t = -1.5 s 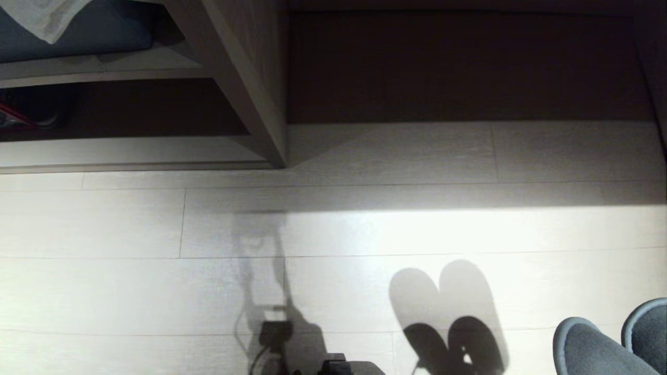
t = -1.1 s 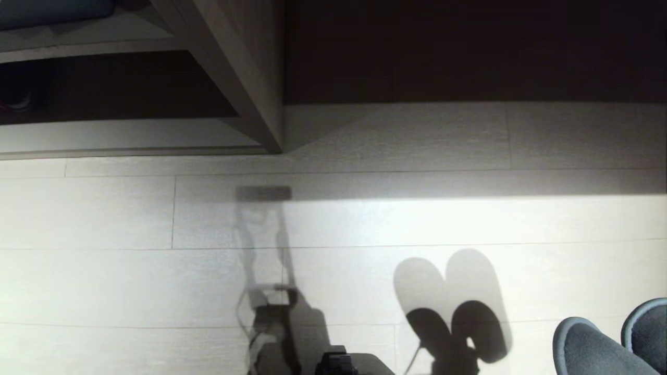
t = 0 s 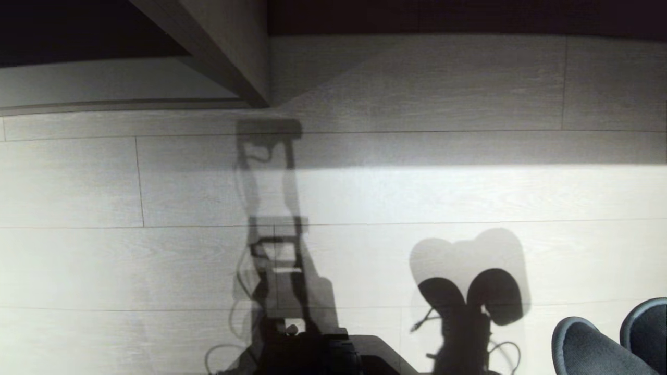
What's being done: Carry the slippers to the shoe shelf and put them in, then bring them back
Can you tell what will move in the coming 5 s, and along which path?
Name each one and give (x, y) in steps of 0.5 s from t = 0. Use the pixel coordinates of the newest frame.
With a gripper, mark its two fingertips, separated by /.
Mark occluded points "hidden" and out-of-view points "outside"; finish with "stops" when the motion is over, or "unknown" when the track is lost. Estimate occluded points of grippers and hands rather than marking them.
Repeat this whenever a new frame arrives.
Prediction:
blue-grey slipper: (603, 358) (602, 358) (602, 358) (602, 358) (602, 358) (620, 352) (635, 281) (628, 207) (601, 165) (595, 111) (590, 75)
blue-grey slipper: (649, 336) (649, 336) (649, 336) (649, 336) (649, 336) (657, 323) (661, 239) (656, 166) (641, 134) (639, 90) (636, 63)
robot's right gripper: outside outside outside outside outside outside outside outside (620, 153)/(622, 153) (615, 88)/(618, 88) (619, 45)/(621, 45)

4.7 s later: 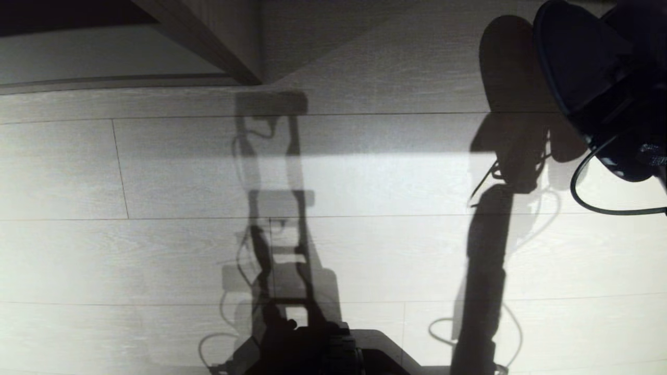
blue-grey slipper: (596, 91) (586, 67) (577, 43) (566, 38) (549, 41) (536, 49) (530, 53) (519, 54) stops
blue-grey slipper: (640, 73) (634, 57) (627, 42) (617, 38) (600, 42) (588, 49) (582, 53) (577, 55) (576, 55) (579, 55) (582, 55)
robot's right gripper: (620, 71)/(622, 72) (616, 29)/(618, 29) (602, 13)/(604, 13) (594, 15)/(596, 15) (577, 26)/(579, 26) (563, 38)/(565, 38) (554, 44)/(559, 43) (538, 43)/(576, 42) (534, 41)/(587, 39) (542, 36)/(601, 34) (541, 39)/(602, 35)

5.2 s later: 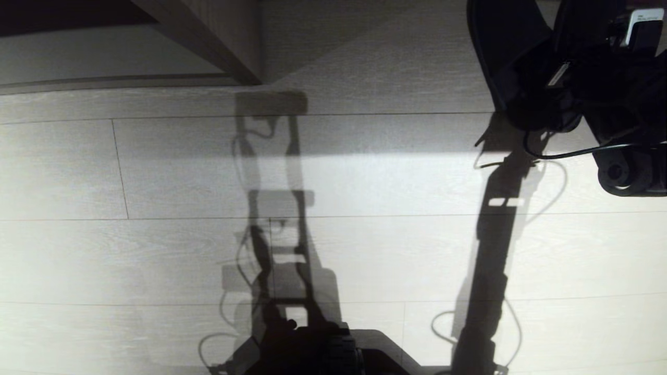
robot's right gripper: (539, 42)/(600, 37) (532, 54)/(592, 47) (533, 58)/(594, 48) (539, 59)/(603, 48) (548, 66)/(614, 54) (566, 86)/(601, 79) (617, 113)/(619, 112) outside outside outside outside

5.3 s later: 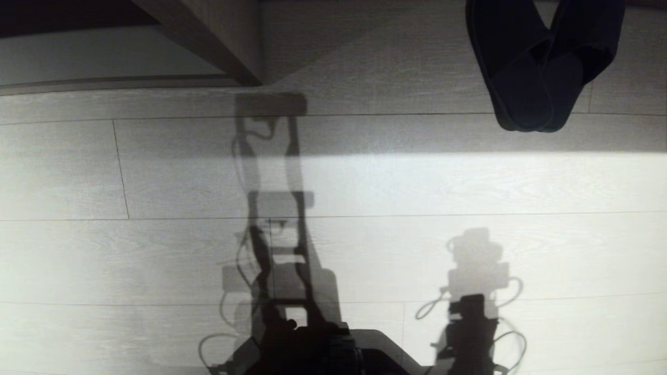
blue-grey slipper: (515, 54) (507, 61) (498, 67) (489, 75) (469, 101) (448, 127) (438, 148) (428, 169) (418, 188) (412, 206) (408, 223)
blue-grey slipper: (578, 55) (569, 62) (560, 69) (550, 77) (522, 102) (496, 127) (480, 148) (465, 169) (453, 188) (445, 206) (440, 223)

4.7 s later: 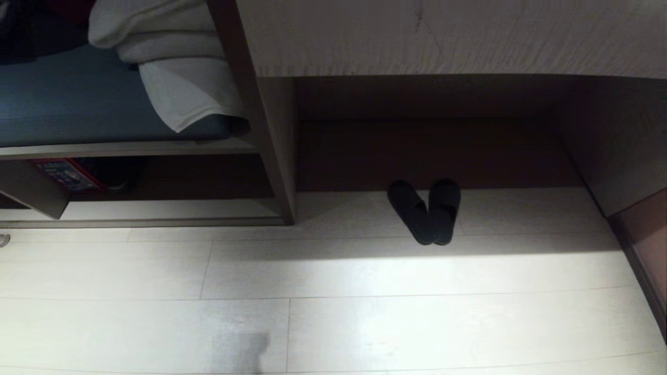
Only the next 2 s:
blue-grey slipper: (411, 211) (407, 229) (403, 245) (403, 252) (402, 257)
blue-grey slipper: (443, 211) (438, 229) (433, 245) (432, 252) (430, 257)

